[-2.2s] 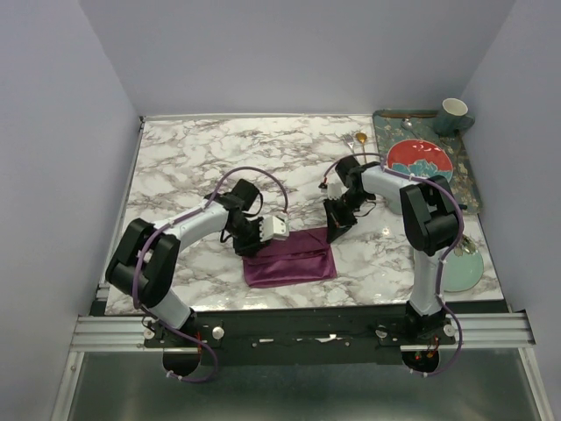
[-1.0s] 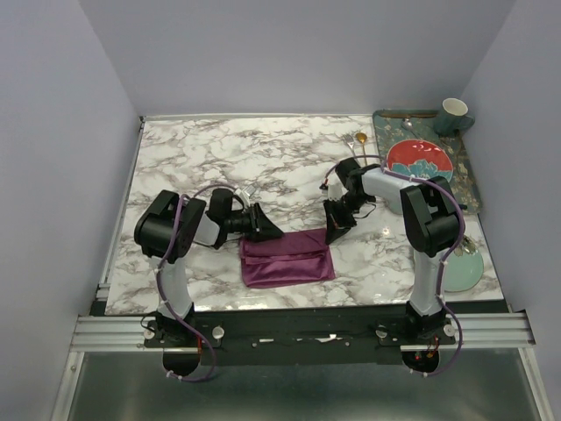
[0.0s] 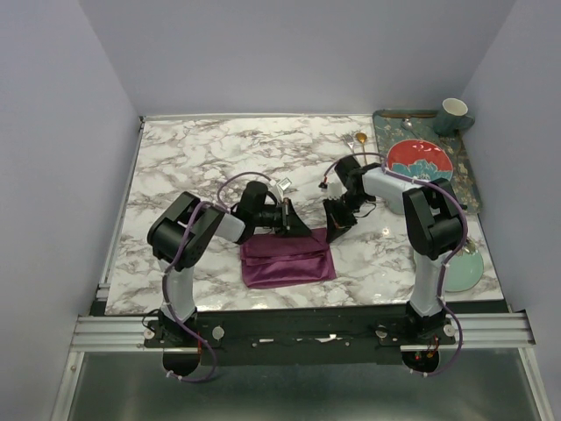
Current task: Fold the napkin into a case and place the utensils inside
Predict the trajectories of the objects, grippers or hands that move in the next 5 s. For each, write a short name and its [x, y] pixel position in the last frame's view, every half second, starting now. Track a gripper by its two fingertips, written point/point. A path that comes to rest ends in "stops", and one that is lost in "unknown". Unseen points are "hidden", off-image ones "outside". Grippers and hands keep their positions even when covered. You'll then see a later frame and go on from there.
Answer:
purple cloth napkin: [288, 258] [288, 258] [288, 258] [288, 258] [288, 258] [294, 238] stops
robot's left gripper: [311, 231]/[311, 231] [312, 233]/[312, 233] [311, 233]/[311, 233] [304, 228]/[308, 226] [280, 240]/[282, 239] [281, 209]/[287, 207] [310, 215]/[317, 204] [298, 216]/[302, 203] [273, 217]/[275, 203] [300, 192]/[300, 192] [310, 221]/[310, 221]
robot's right gripper: [328, 241]/[328, 241] [328, 239]/[329, 239] [319, 226]/[320, 226] [320, 238]/[320, 238] [321, 237]/[321, 237] [325, 217]/[325, 217] stops

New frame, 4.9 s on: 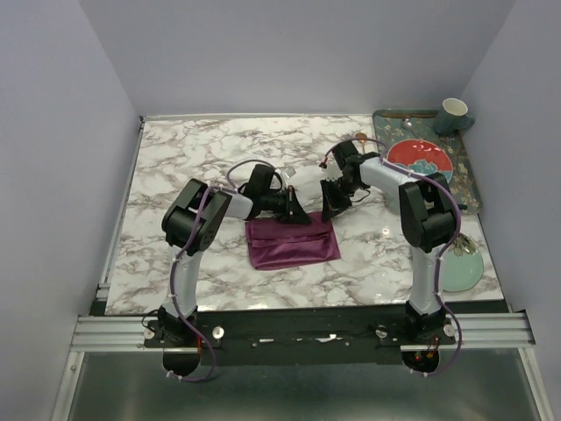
robot's left gripper: [311, 221]/[311, 221] [316, 213]/[316, 213] [316, 219]/[316, 219] [316, 219]/[316, 219] [315, 218]/[315, 218] [314, 219]/[314, 219] [276, 211]/[284, 223] [284, 266]/[284, 282] [287, 270]/[287, 270] [290, 257]/[290, 257] [290, 240]/[290, 240]
robot's right gripper: [324, 220]/[324, 220] [324, 223]/[324, 223] [308, 218]/[316, 219] [305, 237]/[310, 240] [311, 230]/[315, 231] [319, 234]/[323, 234] [320, 235]/[323, 235] [320, 235]/[323, 235] [321, 236]/[324, 236] stops

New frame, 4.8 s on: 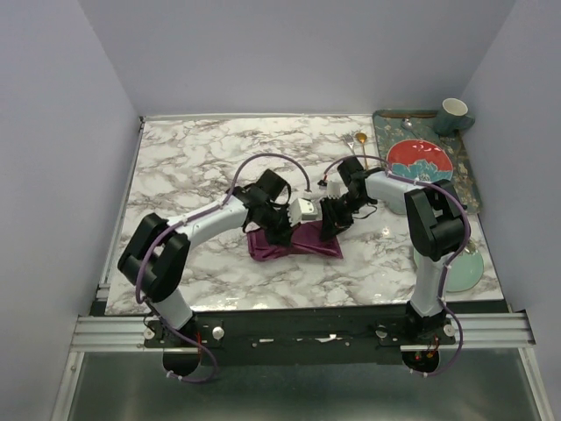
purple cloth napkin: [295, 240] [292, 239] [292, 239] [293, 239] [293, 239] [291, 243] [292, 250] [292, 253] stops
robot's left gripper: [290, 246]/[290, 246] [286, 238]/[286, 238] [287, 242]/[287, 242] [286, 242]/[286, 242] [286, 240]/[286, 240] [286, 241]/[286, 241] [277, 230]/[279, 231] [268, 228]/[272, 240] [290, 237]/[291, 252] [291, 249]/[291, 259] [290, 255]/[290, 255]
robot's right gripper: [323, 239]/[326, 239] [323, 239]/[327, 238] [324, 236]/[329, 235] [321, 211]/[331, 205] [313, 229]/[318, 217] [315, 233]/[316, 230] [317, 244]/[317, 244] [316, 249]/[316, 249] stops

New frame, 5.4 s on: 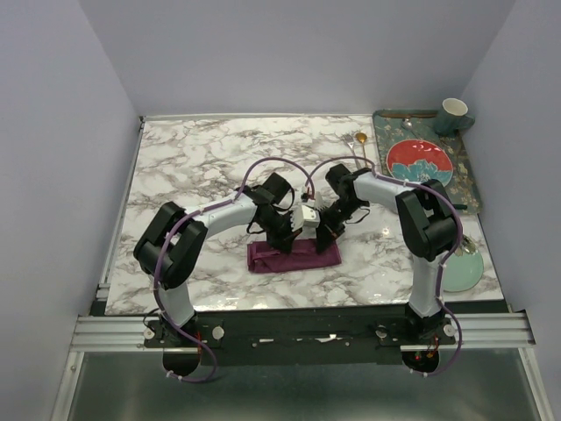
robot's left gripper: [291, 253]/[291, 253] [289, 254]/[289, 254] [289, 253]/[289, 253] [293, 237]/[293, 237] [289, 242]/[289, 242] [287, 244]/[287, 244] [287, 244]/[287, 244] [288, 250]/[288, 250] [289, 251]/[289, 251] [293, 243]/[293, 243] [293, 243]/[293, 243]
robot's right gripper: [318, 251]/[319, 251] [318, 233]/[319, 233] [317, 240]/[317, 240] [319, 243]/[319, 243] [319, 243]/[319, 243] [327, 227]/[328, 227] [328, 223]/[330, 222] [308, 223]/[310, 223] [294, 238]/[296, 237] stops

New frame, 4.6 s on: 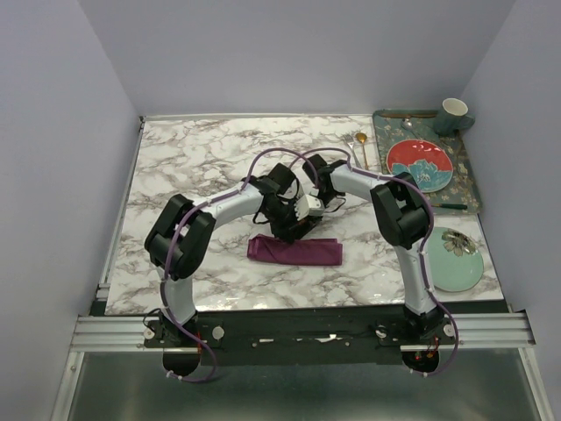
robot's left gripper: [294, 243]/[294, 243] [292, 243]/[292, 243] [291, 246]/[291, 246] [290, 245]/[290, 245] [290, 244]/[290, 244] [280, 230]/[283, 234] [285, 228]/[289, 229] [271, 233]/[273, 232] [292, 235]/[293, 235] [281, 246]/[281, 246] [281, 246]/[281, 246]
robot's right gripper: [295, 240]/[296, 240] [295, 240]/[296, 240] [305, 229]/[306, 228] [324, 239]/[325, 239] [318, 243]/[320, 244] [319, 244]/[320, 244] [320, 244]/[320, 244] [320, 241]/[320, 241] [320, 241]/[321, 241] [316, 238]/[319, 238] [279, 257]/[285, 256]

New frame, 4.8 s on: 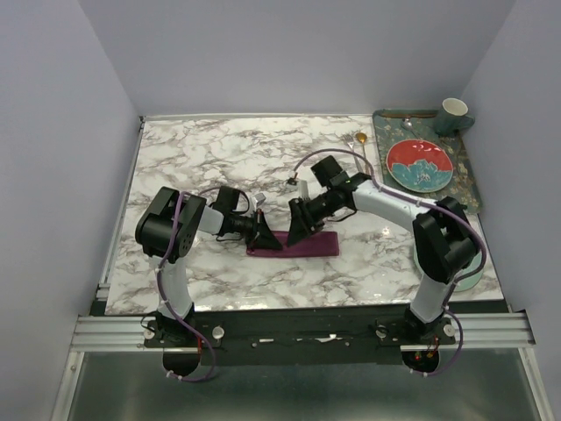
robot's left gripper: [281, 246]/[281, 246] [281, 245]/[281, 245] [278, 242]/[278, 242] [278, 242]/[278, 242] [278, 242]/[278, 242] [278, 241]/[278, 241] [293, 243]/[293, 243] [281, 251]/[281, 251] [278, 244]/[278, 244] [300, 232]/[301, 237] [306, 244]/[306, 253]
robot's right gripper: [288, 244]/[294, 242] [283, 266]/[290, 266] [302, 258]/[307, 261] [284, 246]/[288, 248] [296, 249]/[299, 254] [305, 245]/[308, 248] [306, 246]/[308, 249] [304, 249]/[306, 251] [300, 254]/[303, 257] [323, 237]/[328, 239] [324, 246]/[331, 249]

